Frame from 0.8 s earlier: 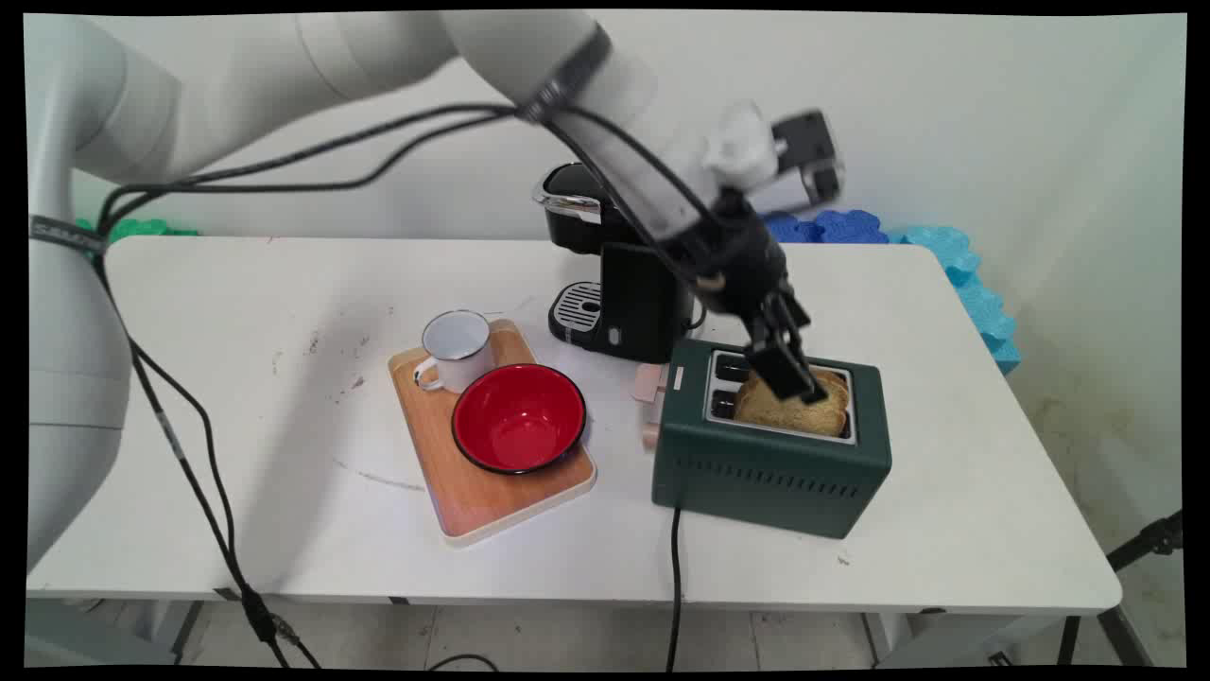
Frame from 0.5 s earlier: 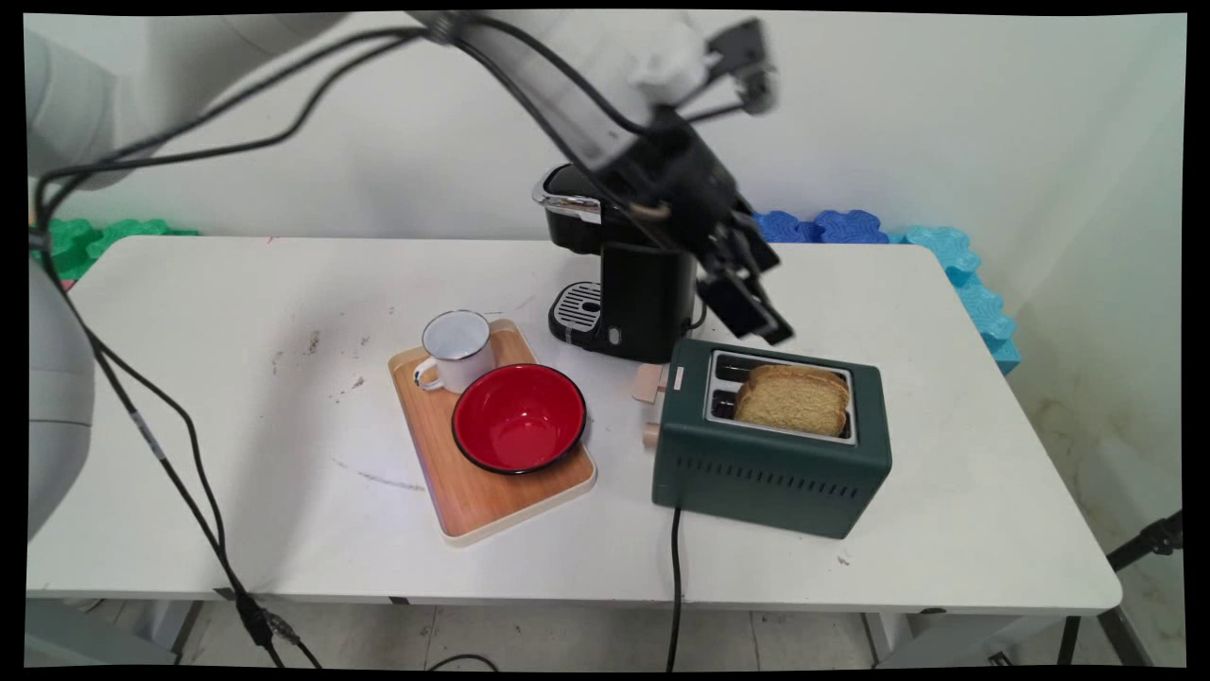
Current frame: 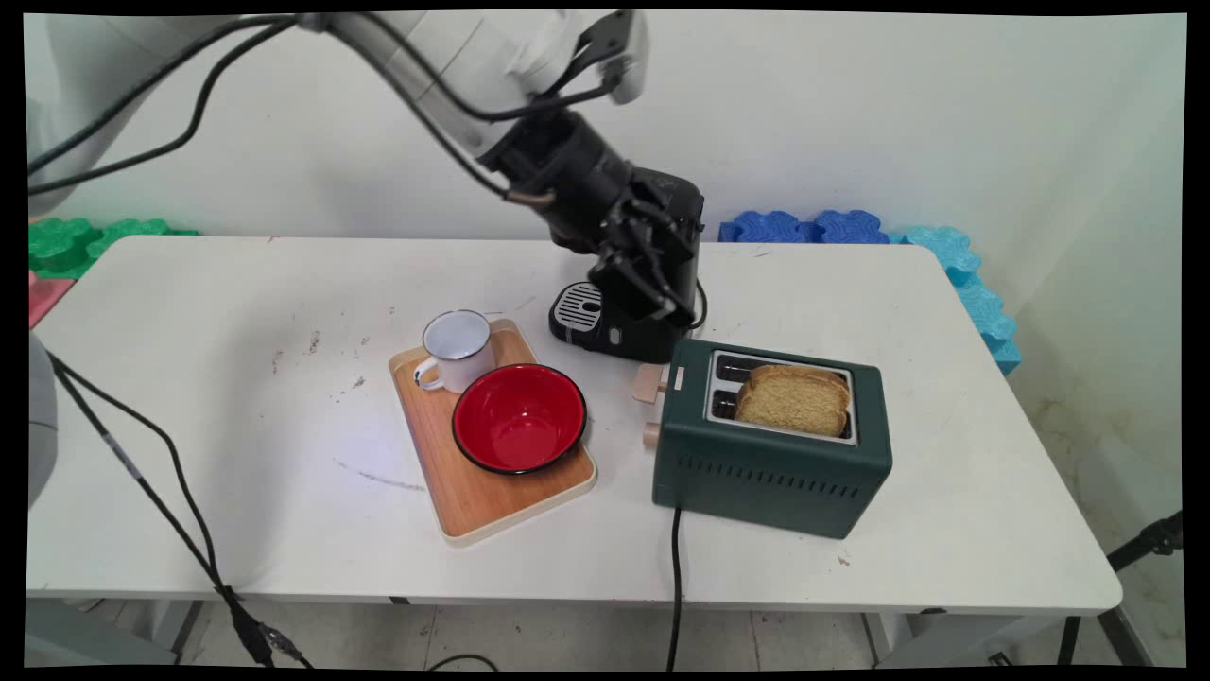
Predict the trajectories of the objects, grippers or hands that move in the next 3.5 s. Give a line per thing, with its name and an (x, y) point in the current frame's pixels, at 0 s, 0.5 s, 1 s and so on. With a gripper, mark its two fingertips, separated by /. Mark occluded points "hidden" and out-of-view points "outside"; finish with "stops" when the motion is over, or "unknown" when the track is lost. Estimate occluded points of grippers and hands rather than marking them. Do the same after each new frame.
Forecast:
slice of bread: (792, 403) (792, 403) (792, 403) (792, 403) (790, 411) (787, 421) (786, 429) (785, 433)
pink toaster lever: (647, 382) (647, 382) (647, 382) (647, 383) (647, 393) (647, 404) (647, 413) (647, 418)
black robot gripper: (679, 329)/(688, 318) (659, 313)/(667, 307) (651, 339)/(658, 332) (646, 368)/(653, 361) (646, 389)/(655, 381) (646, 400)/(656, 392) (645, 408)/(655, 399) (645, 412)/(654, 403)

